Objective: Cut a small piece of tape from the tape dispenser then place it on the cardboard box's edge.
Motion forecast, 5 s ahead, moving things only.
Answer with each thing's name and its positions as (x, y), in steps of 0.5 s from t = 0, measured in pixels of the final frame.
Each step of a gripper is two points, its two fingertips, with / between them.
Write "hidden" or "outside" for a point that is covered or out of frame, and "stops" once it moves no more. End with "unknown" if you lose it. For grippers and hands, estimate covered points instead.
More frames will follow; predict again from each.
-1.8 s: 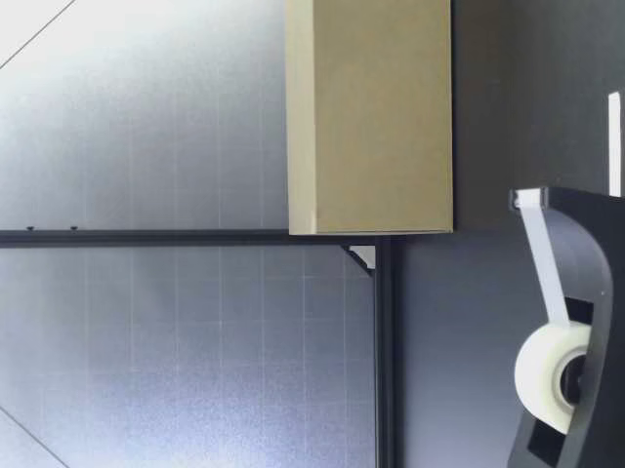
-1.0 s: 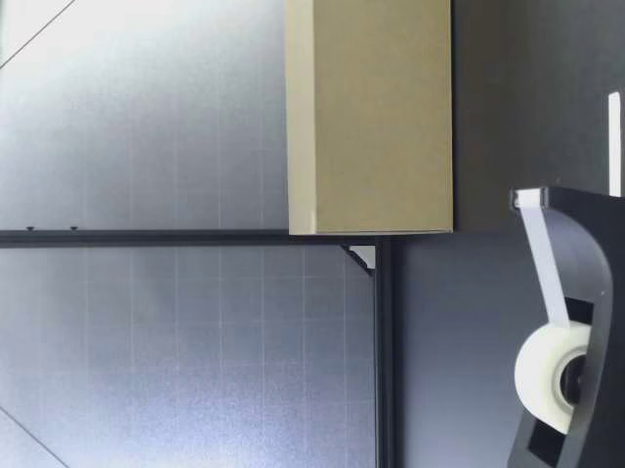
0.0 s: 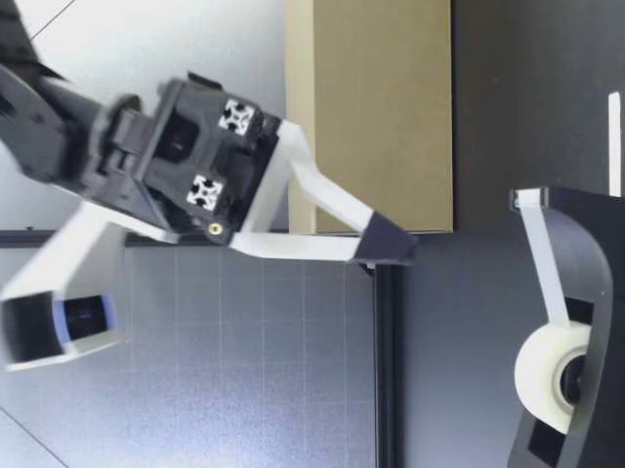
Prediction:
small piece of translucent white tape: (543, 261) (543, 261) (543, 261) (543, 261) (538, 252) (525, 229) (513, 205) (501, 151) (528, 128) (559, 125) (413, 170)
robot's right gripper: (382, 248)/(382, 248) (417, 249)/(423, 247) (450, 287)/(479, 272) (481, 266)/(511, 249) (505, 262)/(527, 249) (508, 256)/(510, 255) (475, 245)/(476, 244) (464, 154)/(466, 153) (499, 130)/(501, 129) (551, 128)/(552, 128) (331, 179)/(331, 179)

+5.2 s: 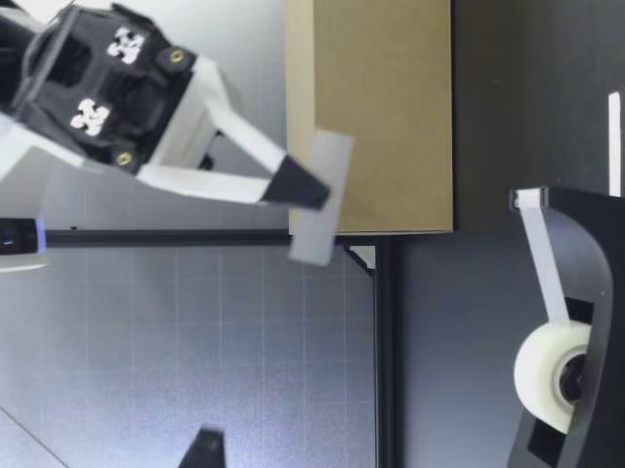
small piece of translucent white tape: (322, 197) (245, 254) (233, 291) (237, 296) (237, 295) (240, 296) (253, 283) (274, 253) (291, 238) (304, 231) (310, 229)
robot's left gripper: (212, 451)/outside (229, 359)/(220, 371) (221, 343)/(211, 353) (211, 345)/(207, 349) (216, 348)/(215, 348) (221, 348)/(221, 348) (236, 319)/(235, 319) (256, 279)/(255, 278) (274, 268)/(273, 268) (298, 263)/(297, 262) (305, 260)/(304, 260)
robot's right gripper: (291, 200)/(291, 200) (200, 259)/(201, 259) (210, 290)/(211, 290) (213, 293)/(214, 292) (213, 293)/(214, 292) (216, 300)/(233, 294) (166, 219)/(182, 211) (142, 154)/(147, 145) (205, 169)/(205, 168) (254, 206)/(254, 205) (295, 214)/(295, 213)

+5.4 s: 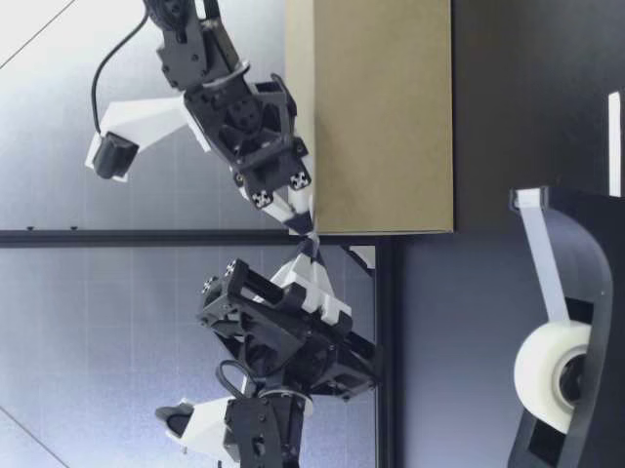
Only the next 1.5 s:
robot's left gripper: (305, 261)/(304, 260) (312, 265)/(301, 258) (342, 295)/(309, 272) (264, 319)/(242, 300)
robot's right gripper: (301, 219)/(301, 219) (301, 226)/(301, 225) (285, 225)/(285, 225) (160, 204)/(160, 204)

